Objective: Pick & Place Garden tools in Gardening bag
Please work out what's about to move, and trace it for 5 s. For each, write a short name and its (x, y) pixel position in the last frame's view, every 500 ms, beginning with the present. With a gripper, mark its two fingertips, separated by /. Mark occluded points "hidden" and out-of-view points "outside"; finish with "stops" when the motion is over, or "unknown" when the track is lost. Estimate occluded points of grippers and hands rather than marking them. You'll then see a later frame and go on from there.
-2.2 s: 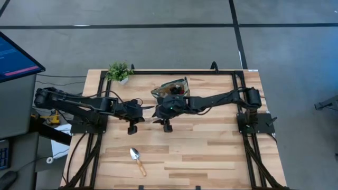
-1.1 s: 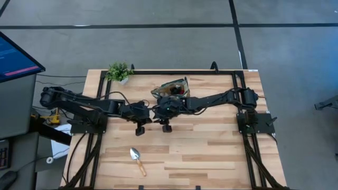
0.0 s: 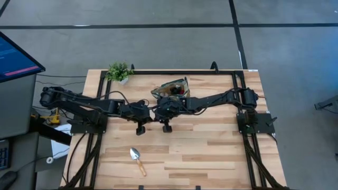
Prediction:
robot's left gripper: (152, 121)/(152, 121) (151, 118)/(151, 118) (147, 114)/(147, 114) (147, 112)/(147, 112) (147, 113)/(147, 113) (146, 111)/(146, 111) (144, 111)/(144, 111) (142, 109)/(142, 109) stops
robot's right gripper: (154, 121)/(154, 121) (156, 120)/(156, 120) (154, 116)/(154, 116) (167, 102)/(167, 102) (171, 89)/(171, 89) (170, 84)/(170, 84) (157, 87)/(157, 87) (156, 91)/(156, 91) (160, 91)/(160, 91) (163, 93)/(163, 93) (163, 91)/(164, 90)

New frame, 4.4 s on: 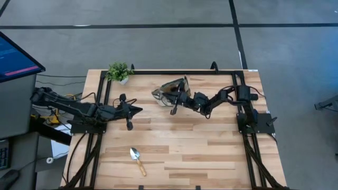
wooden-handled metal trowel: (138, 160) (138, 160) (138, 160) (138, 160) (138, 160) (138, 160) (138, 160) (138, 160) (138, 160) (145, 153) (149, 142)
robot's left gripper: (142, 109)/(142, 109) (142, 109)/(142, 109) (142, 109)/(142, 109) (142, 109)/(142, 109) (142, 109)/(142, 109) (138, 134)/(138, 134) (124, 151)/(124, 151) (130, 162)/(130, 162) (136, 165)/(136, 165) (145, 157)/(145, 157) (151, 145)/(151, 145)
robot's right gripper: (163, 93)/(163, 93) (163, 91)/(164, 90) (163, 90)/(166, 83) (177, 95)/(178, 91) (179, 107)/(179, 107) (175, 113)/(175, 113) (170, 120)/(170, 120) stops

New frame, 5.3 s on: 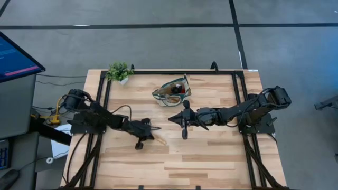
wooden-handled metal trowel: (152, 136) (154, 131) (156, 128) (156, 128) (157, 128) (157, 128) (157, 128) (155, 128) (153, 125) (156, 121) (163, 118)
robot's left gripper: (154, 138)/(154, 138) (157, 131)/(157, 131) (147, 132)/(147, 132) (139, 129)/(139, 129) stops
robot's right gripper: (169, 119)/(169, 119) (170, 121)/(170, 121) (169, 127)/(169, 127) (162, 129)/(163, 128) (163, 132)/(164, 127) (166, 132)/(167, 129) (164, 131)/(165, 130) (162, 131)/(163, 130) (161, 127)/(162, 126) (162, 127)/(162, 125) (170, 120)/(171, 119)

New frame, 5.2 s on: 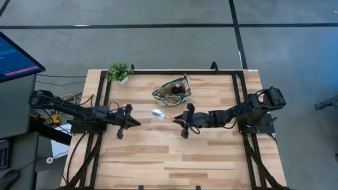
wooden-handled metal trowel: (165, 117) (164, 114) (164, 115) (164, 116) (165, 117) (166, 117) (166, 118) (167, 119) (167, 118) (156, 103) (149, 100)
robot's left gripper: (141, 124)/(141, 125) (142, 111)/(142, 111) (146, 108)/(147, 111) (148, 109)/(147, 112) (155, 114)/(155, 117) (156, 116)/(156, 118) (156, 117)/(156, 117) (156, 118)/(156, 118) (156, 116)/(156, 116) (144, 104)/(144, 104) (139, 101)/(139, 101)
robot's right gripper: (173, 120)/(174, 119) (172, 117)/(172, 116) (172, 117)/(173, 115) (173, 119)/(173, 117) (173, 119)/(173, 117) (173, 119)/(173, 117) (173, 119)/(174, 117) (172, 122)/(174, 116) (184, 123)/(186, 114) (189, 120)/(190, 117) (188, 116)/(189, 115)

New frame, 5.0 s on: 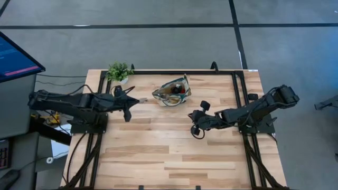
green and beige gardening bag: (173, 92) (173, 92) (173, 92) (173, 92) (173, 92) (173, 92) (173, 92) (173, 92) (170, 97) stops
wooden-handled metal trowel: (149, 100) (148, 98) (147, 96) (145, 93) (142, 90) (142, 88) (149, 91) (156, 96) (159, 107) (154, 101) (149, 95)
robot's left gripper: (139, 101)/(139, 101) (139, 101)/(139, 101) (141, 97)/(141, 97) (147, 97)/(147, 97) (143, 96)/(143, 96) (138, 86)/(138, 86) (144, 85)/(144, 85) (152, 97)/(152, 97) (155, 105)/(155, 105) (149, 93)/(149, 93) (143, 91)/(143, 91)
robot's right gripper: (188, 116)/(189, 115) (189, 115)/(189, 115) (189, 115)/(189, 115) (189, 115)/(189, 115) (189, 115)/(189, 115) (186, 115)/(186, 115) (180, 105)/(180, 105) (182, 96)/(182, 96) (181, 91)/(181, 91) (180, 94)/(180, 94) (179, 97)/(179, 97)

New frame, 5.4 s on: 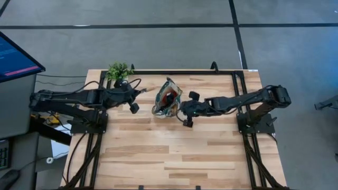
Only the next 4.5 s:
wooden-handled metal trowel: (145, 91) (148, 94) (151, 102) (152, 109) (152, 106) (148, 98) (151, 101) (154, 103) (156, 103) (157, 103)
robot's left gripper: (140, 91)/(140, 91) (142, 95)/(142, 95) (144, 101)/(144, 101) (146, 107)/(146, 107) (146, 103)/(146, 103) (143, 98)/(143, 98) (148, 102)/(148, 102) (150, 101)/(150, 101) (153, 102)/(153, 102) (152, 97)/(154, 101)
robot's right gripper: (181, 108)/(181, 108) (174, 125)/(174, 125) (163, 119)/(163, 119) (171, 107)/(171, 107) (179, 102)/(179, 102) (181, 106)/(181, 106) stops

